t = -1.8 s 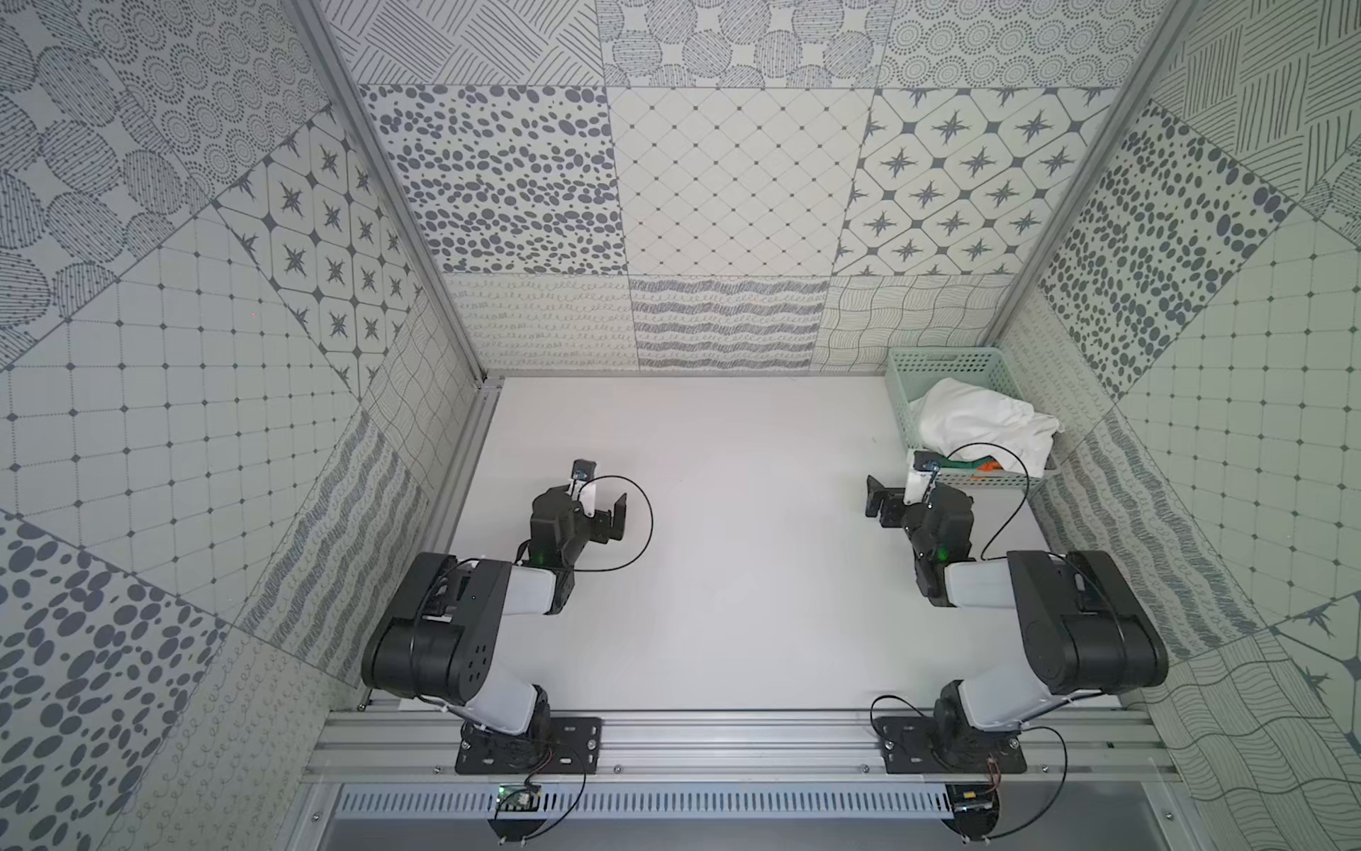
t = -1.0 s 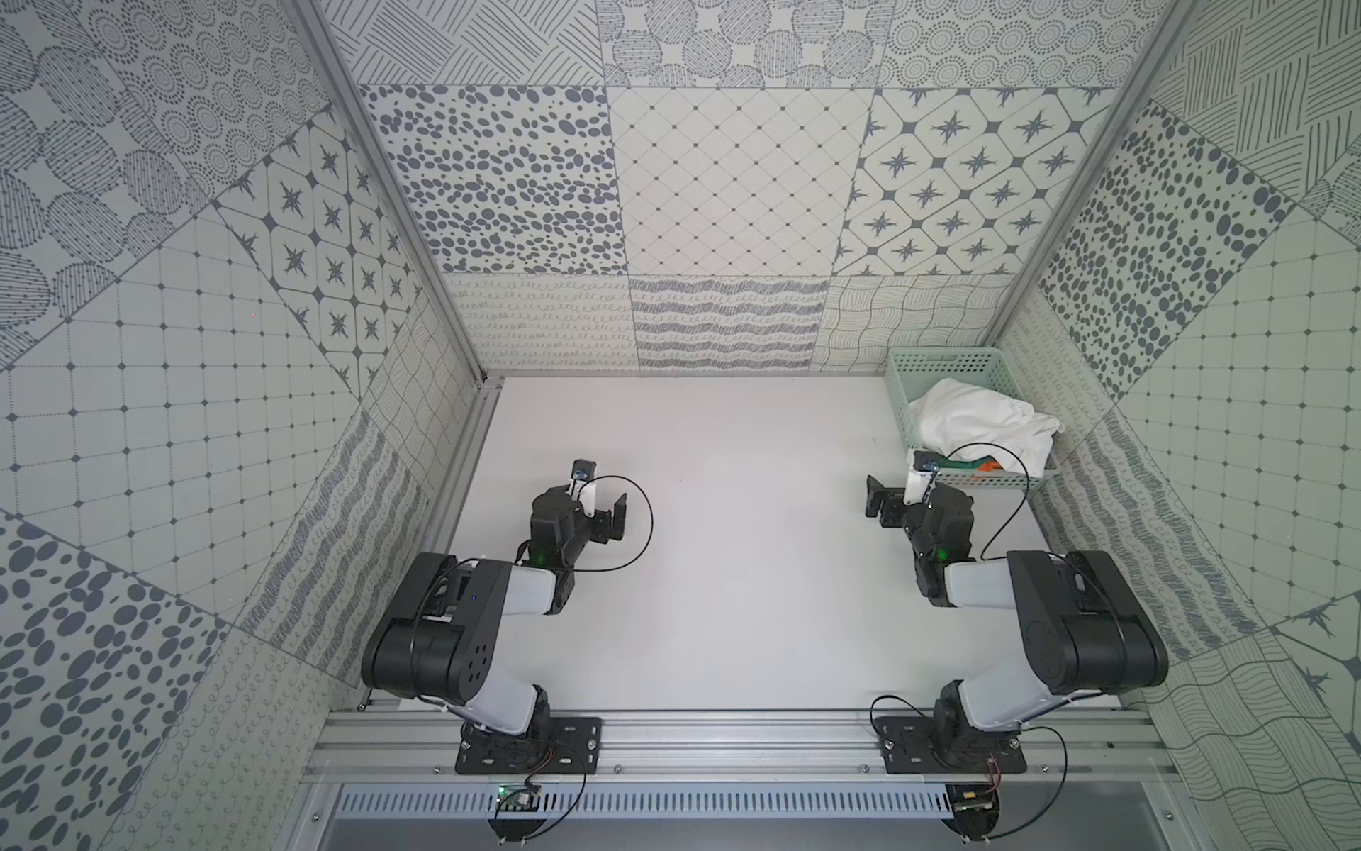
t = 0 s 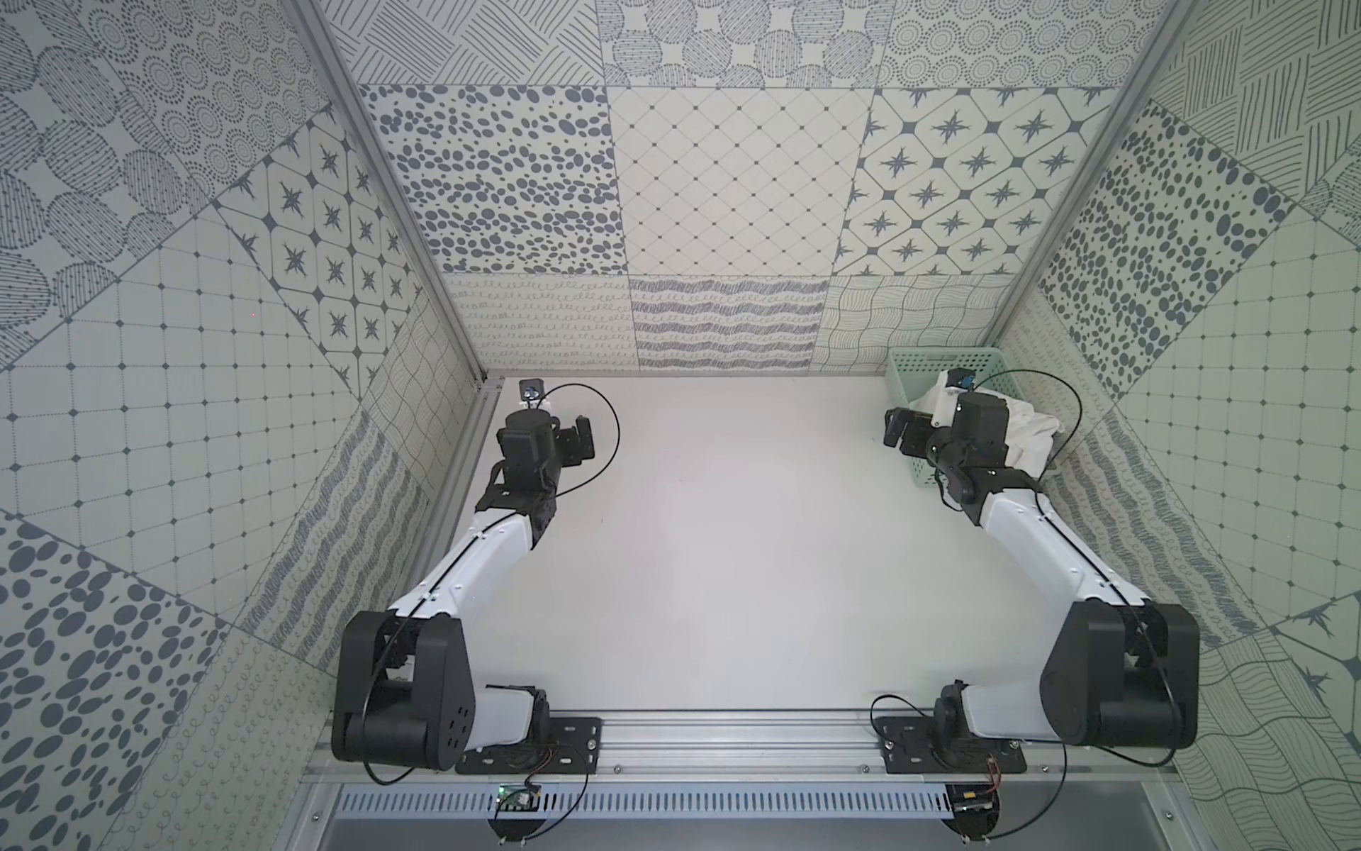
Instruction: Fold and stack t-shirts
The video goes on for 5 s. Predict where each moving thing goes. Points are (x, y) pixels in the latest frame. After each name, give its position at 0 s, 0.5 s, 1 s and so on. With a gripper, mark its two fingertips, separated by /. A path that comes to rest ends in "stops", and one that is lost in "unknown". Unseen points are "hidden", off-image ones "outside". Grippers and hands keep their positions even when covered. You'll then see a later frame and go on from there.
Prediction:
white t-shirt: (980, 421) (980, 421) (980, 421) (980, 421) (980, 420) (979, 418) (856, 437) (745, 484) (727, 506) stops
robot's left gripper: (525, 425)/(580, 418) (529, 423)/(581, 411) (546, 444)/(585, 429) (552, 464)/(587, 447) (555, 475)/(588, 460) (558, 480)/(589, 464) (571, 494)/(598, 474) (577, 475)/(602, 454) (575, 469)/(600, 448) (576, 475)/(605, 440) (584, 471)/(599, 429)
robot's right gripper: (889, 413)/(937, 424) (940, 401)/(991, 422) (960, 426)/(1009, 446) (956, 424)/(999, 443) (960, 442)/(989, 453) (974, 433)/(975, 433) (853, 384)/(854, 385) (760, 432)/(760, 433) (773, 477)/(775, 477) (739, 384)/(749, 390) (720, 330)/(723, 359)

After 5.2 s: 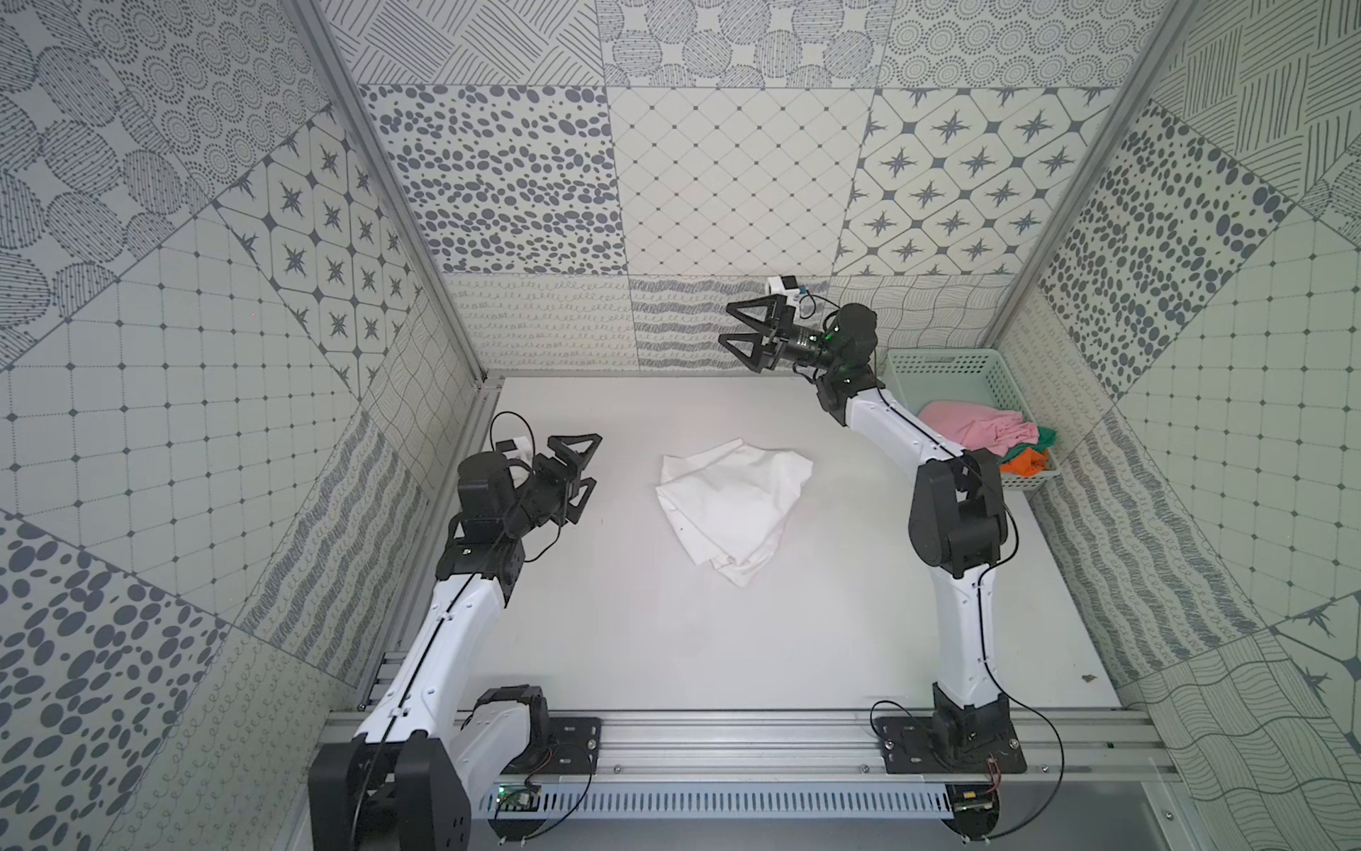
white t-shirt: (732, 504) (732, 504) (732, 504) (732, 504) (732, 504) (732, 504) (731, 502) (729, 497) (727, 491) (678, 455) (649, 468)
robot's left gripper: (594, 478)/(598, 436) (575, 441)/(588, 407) (507, 488)/(548, 454) (502, 501)/(553, 470) (498, 503)/(547, 474) (496, 501)/(543, 472) (500, 503)/(545, 470) (502, 510)/(546, 477) (509, 526)/(551, 492) stops
robot's right gripper: (729, 308)/(720, 338) (712, 370)/(738, 389) (753, 401)/(792, 395) (718, 422)/(756, 410) (727, 393)/(764, 389) (685, 486)/(719, 473) (691, 502)/(724, 487) (711, 507)/(712, 506) (708, 440)/(709, 440) (654, 374)/(655, 373) (673, 349)/(674, 348)

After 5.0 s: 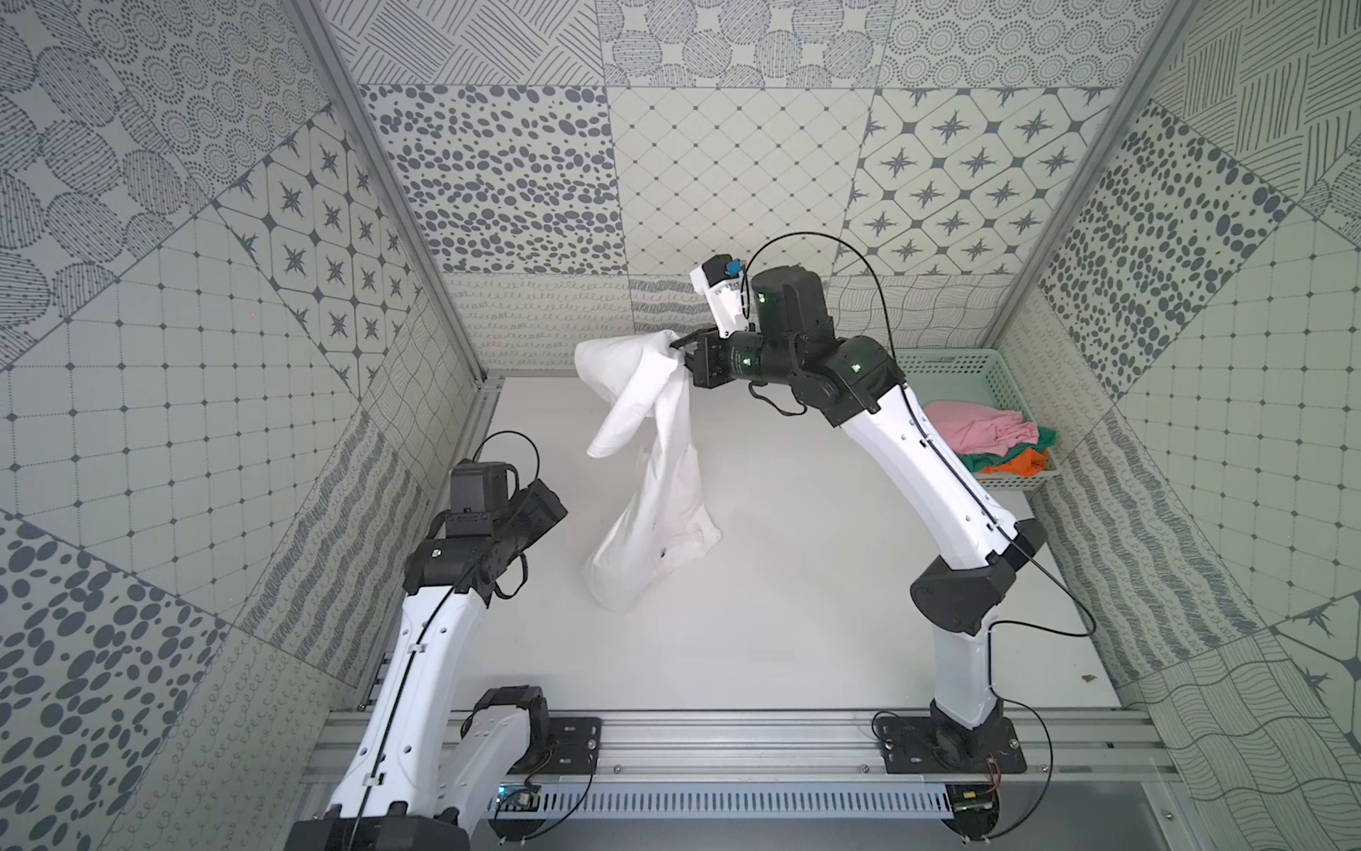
white t-shirt: (649, 468) (708, 508) (710, 511) (710, 511) (710, 511) (710, 511) (710, 509) (707, 497) (692, 490) (685, 508) (687, 508)
robot's left gripper: (515, 531)/(555, 496) (512, 536)/(552, 501) (548, 550)/(582, 512) (620, 553)/(634, 526) (653, 543)/(662, 520) (659, 557)/(666, 537) (668, 541)/(668, 540) (670, 504)/(671, 504) (663, 468)/(663, 468) (634, 496)/(653, 467) (631, 526)/(644, 506)
robot's right gripper: (673, 348)/(674, 348) (759, 414)/(760, 414) (755, 389)/(802, 387) (758, 418)/(806, 412) (760, 421)/(807, 415) (755, 426)/(802, 418) (749, 434)/(796, 424) (742, 434)/(788, 423) (748, 433)/(795, 422) stops

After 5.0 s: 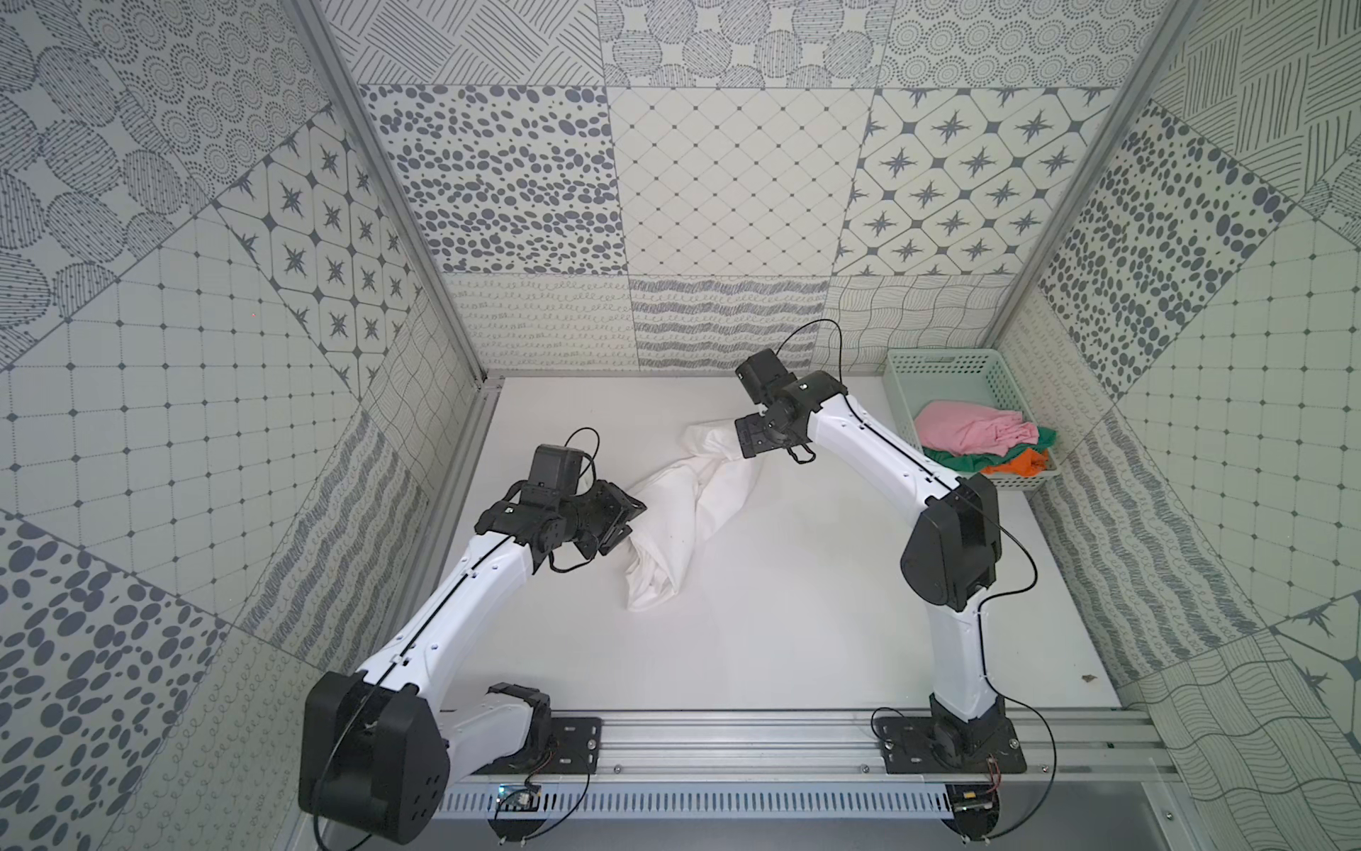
white t-shirt: (687, 508) (687, 508) (687, 508) (687, 508) (687, 508) (687, 508) (687, 508) (680, 502) (661, 479) (650, 467) (644, 466)
robot's left gripper: (631, 526)/(644, 506) (638, 520)/(650, 502) (632, 522)/(645, 503) (631, 533)/(645, 515) (636, 536)/(647, 521) (643, 526)/(649, 518) (650, 517)/(650, 517) (650, 481)/(650, 481) (637, 424)/(637, 424) (607, 378)/(607, 378) (600, 376)/(600, 376)

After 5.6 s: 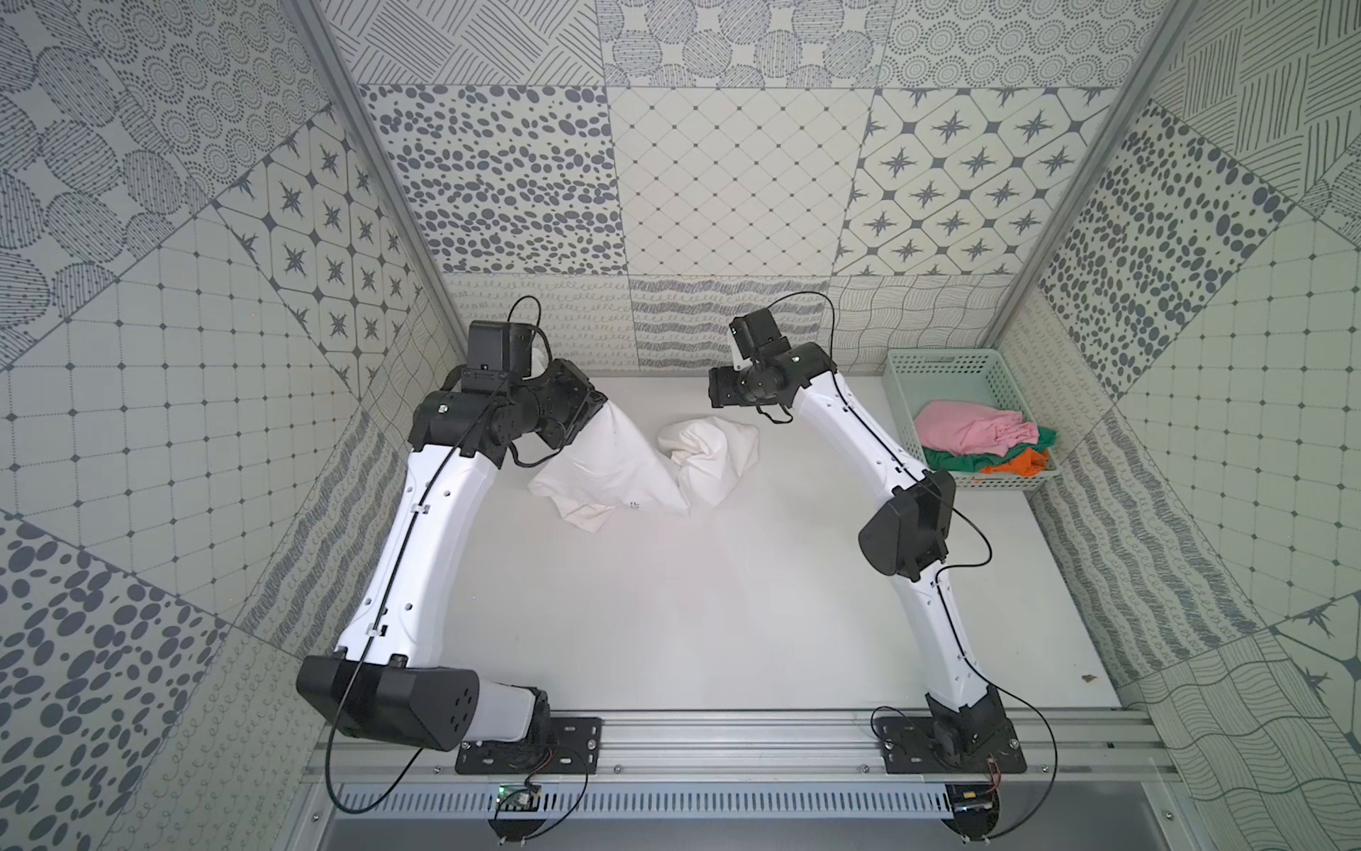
robot's left gripper: (605, 398)/(605, 398) (606, 391)/(606, 391) (603, 387)/(603, 387) (578, 377)/(578, 377) (567, 384)/(567, 384) (568, 397)/(568, 397) (568, 398)/(568, 398) (568, 399)/(568, 399) (568, 401)/(568, 401) (563, 398)/(563, 398) (549, 394)/(549, 394)
robot's right gripper: (707, 393)/(742, 391) (685, 453)/(713, 451) (707, 439)/(710, 438) (754, 428)/(767, 426) (795, 458)/(818, 453) (765, 436)/(788, 433) (727, 447)/(750, 443) (738, 475)/(751, 472) (747, 437)/(748, 437) (788, 370)/(788, 370) (847, 425)/(848, 425)

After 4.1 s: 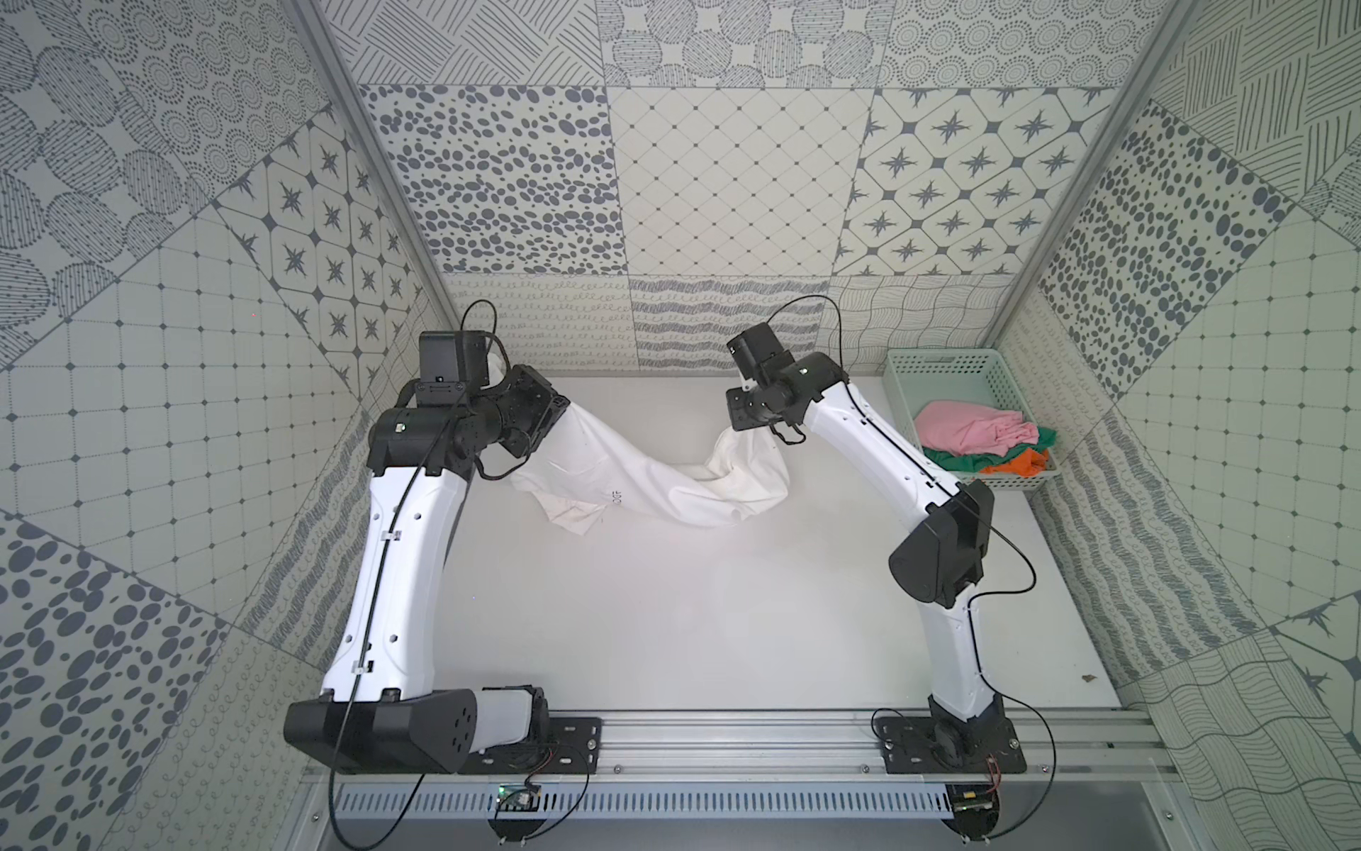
white t-shirt: (642, 470) (646, 465) (650, 461) (643, 451) (634, 440) (602, 419) (637, 428) (642, 432) (638, 448) (645, 482) (663, 521)
robot's left gripper: (568, 400)/(568, 400) (561, 398)/(561, 398) (543, 390)/(543, 390) (530, 381)/(530, 381) (508, 352)/(508, 352) (446, 306)/(446, 306) (413, 336)/(413, 336) (364, 300)/(364, 300) (277, 280)/(277, 280) (219, 362)/(219, 362) (191, 434)/(191, 434)
robot's right gripper: (746, 410)/(746, 410) (807, 383)/(808, 383) (851, 421)/(852, 421) (840, 390)/(840, 390) (818, 336)/(819, 336) (886, 285)/(886, 285) (934, 290)/(935, 290) (1004, 273)/(1005, 273) (1104, 257)/(1105, 257) (1187, 283)/(1189, 283) (1190, 305)/(1191, 306)

